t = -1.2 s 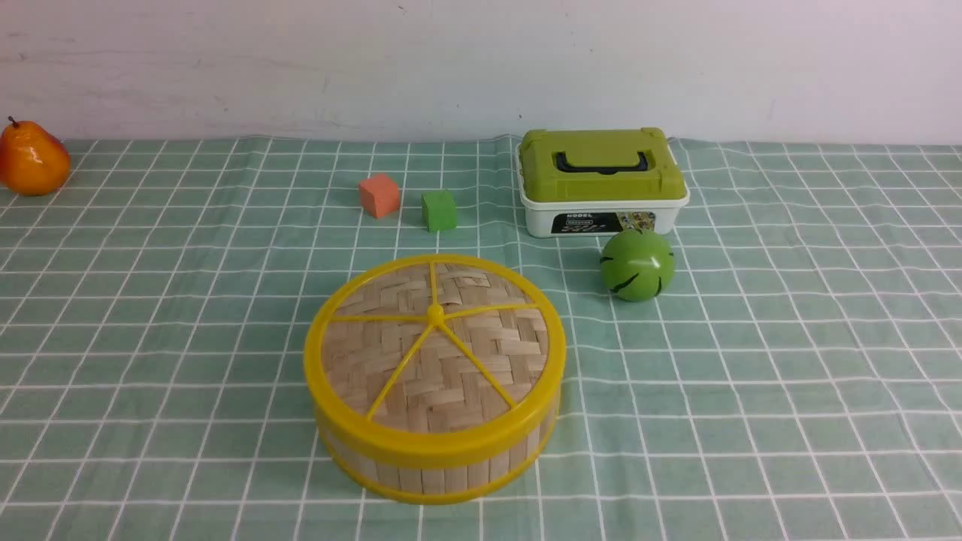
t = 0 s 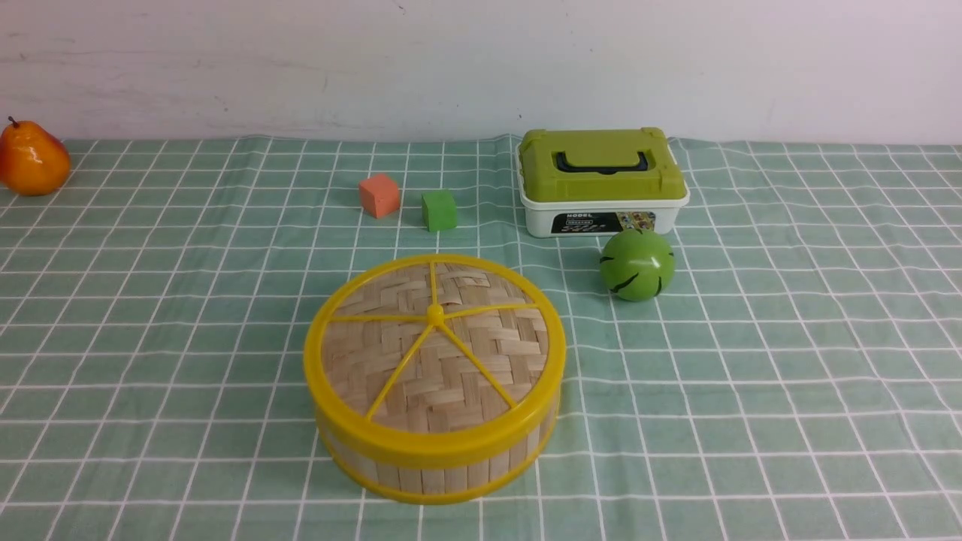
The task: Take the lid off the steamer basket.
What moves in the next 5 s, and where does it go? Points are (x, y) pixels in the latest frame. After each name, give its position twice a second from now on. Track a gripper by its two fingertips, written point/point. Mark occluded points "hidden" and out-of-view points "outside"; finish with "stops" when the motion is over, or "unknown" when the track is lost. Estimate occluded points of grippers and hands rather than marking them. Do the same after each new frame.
yellow-rimmed woven steamer lid: (436, 356) (436, 356) (436, 356) (436, 356) (436, 356) (436, 356) (436, 356) (437, 357) (442, 359) (574, 348) (721, 386)
robot's right gripper: outside outside outside outside outside (765, 271)/(767, 269) (455, 267)/(475, 247) (417, 316)/(449, 289) (427, 309)/(435, 303) (655, 119)/(665, 112) (752, 340)/(762, 335)

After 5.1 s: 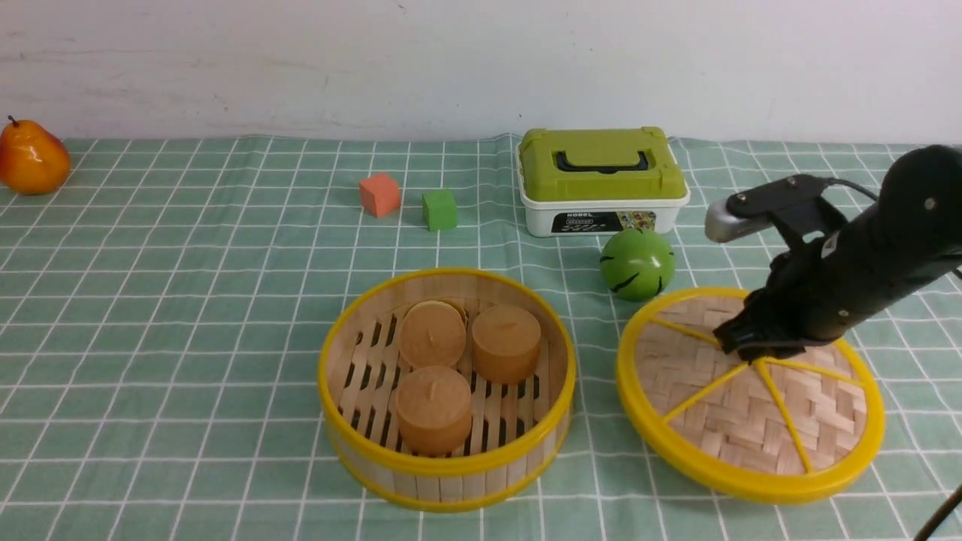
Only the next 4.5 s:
yellow-rimmed woven steamer lid: (750, 394) (745, 404) (740, 413) stops
robot's right gripper: (743, 347)/(753, 343) (721, 355)/(750, 347) (887, 254)/(908, 249) outside outside outside outside stops

